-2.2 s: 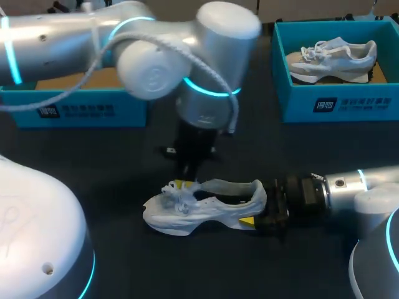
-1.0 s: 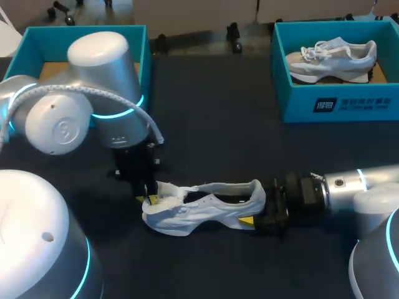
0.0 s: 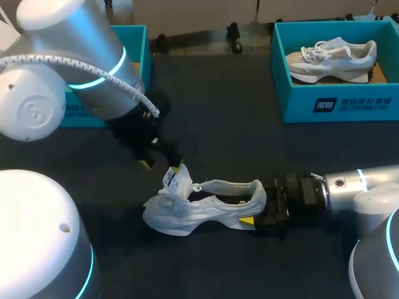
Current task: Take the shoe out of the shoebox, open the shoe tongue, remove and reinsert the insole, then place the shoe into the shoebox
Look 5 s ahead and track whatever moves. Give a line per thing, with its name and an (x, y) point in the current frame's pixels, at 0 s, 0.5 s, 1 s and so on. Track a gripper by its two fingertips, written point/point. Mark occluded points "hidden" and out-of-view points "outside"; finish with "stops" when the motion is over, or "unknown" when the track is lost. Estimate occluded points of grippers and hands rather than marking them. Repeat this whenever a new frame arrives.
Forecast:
robot's left gripper: (155, 164)/(179, 169) (182, 163)/(183, 163) (193, 166)/(193, 166) (212, 172)/(212, 173) (221, 172)/(221, 172) (235, 189)/(235, 190) (238, 191)/(238, 192) (235, 196)/(235, 197) (227, 204)/(227, 204) (218, 210)/(218, 211) (213, 215)/(213, 215)

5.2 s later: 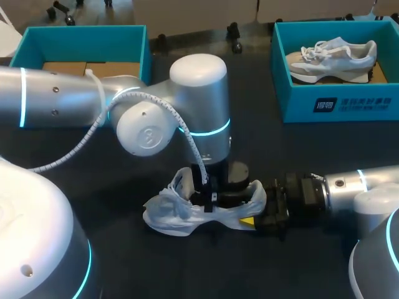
robot's left gripper: (213, 218)/(213, 218) (215, 211)/(215, 220) (215, 206)/(216, 216) (214, 201)/(214, 210) (213, 201)/(214, 204) (214, 196)/(214, 199) (210, 193)/(210, 194) (208, 189)/(208, 191) (207, 189)/(207, 192) (210, 182)/(209, 197) (221, 181)/(218, 196)

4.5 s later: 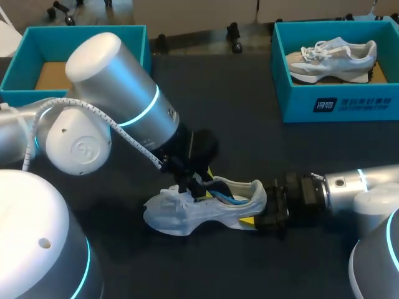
robot's left gripper: (210, 182)/(209, 197) (221, 181)/(218, 196) (231, 186)/(227, 201) (236, 190)/(234, 200) (238, 193)/(238, 194) (236, 186)/(234, 194) (238, 182)/(235, 193) (237, 188)/(233, 199) (233, 190)/(229, 201) (233, 195)/(228, 206) (236, 192)/(232, 203)

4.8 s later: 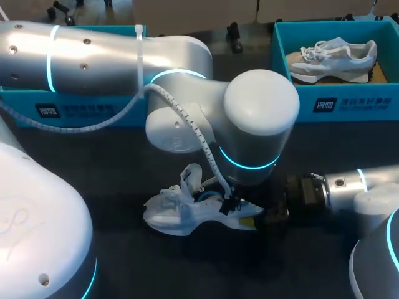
robot's left gripper: (236, 195)/(231, 205) (232, 187)/(228, 198) (226, 181)/(222, 191) (225, 183)/(220, 194) (221, 189)/(216, 200) (222, 193)/(217, 205) (228, 188)/(223, 200) (231, 192)/(228, 200) (232, 192)/(232, 193) (226, 188)/(226, 189) (222, 182)/(222, 183)

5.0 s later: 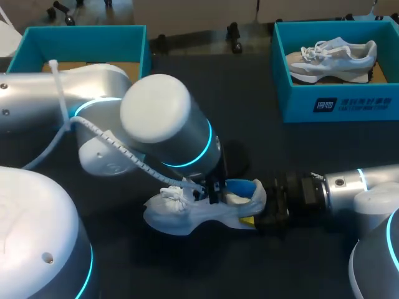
robot's left gripper: (222, 182)/(222, 183) (221, 178)/(222, 179) (227, 176)/(228, 183) (234, 179)/(235, 191) (241, 179)/(242, 180) (239, 176)/(239, 177) (242, 170)/(246, 184) (234, 172)/(237, 189) (222, 167)/(223, 185) (225, 164)/(226, 180) (230, 167)/(230, 183)

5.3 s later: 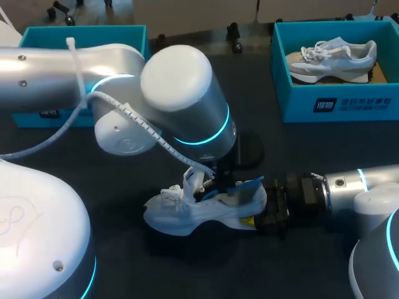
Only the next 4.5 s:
robot's left gripper: (232, 170)/(233, 183) (237, 173)/(237, 173) (226, 170)/(227, 187) (225, 177)/(226, 196) (226, 178)/(228, 197) (225, 182)/(228, 200) (234, 179)/(237, 195) (236, 177)/(238, 191) (233, 179)/(234, 189) (234, 183)/(235, 186)

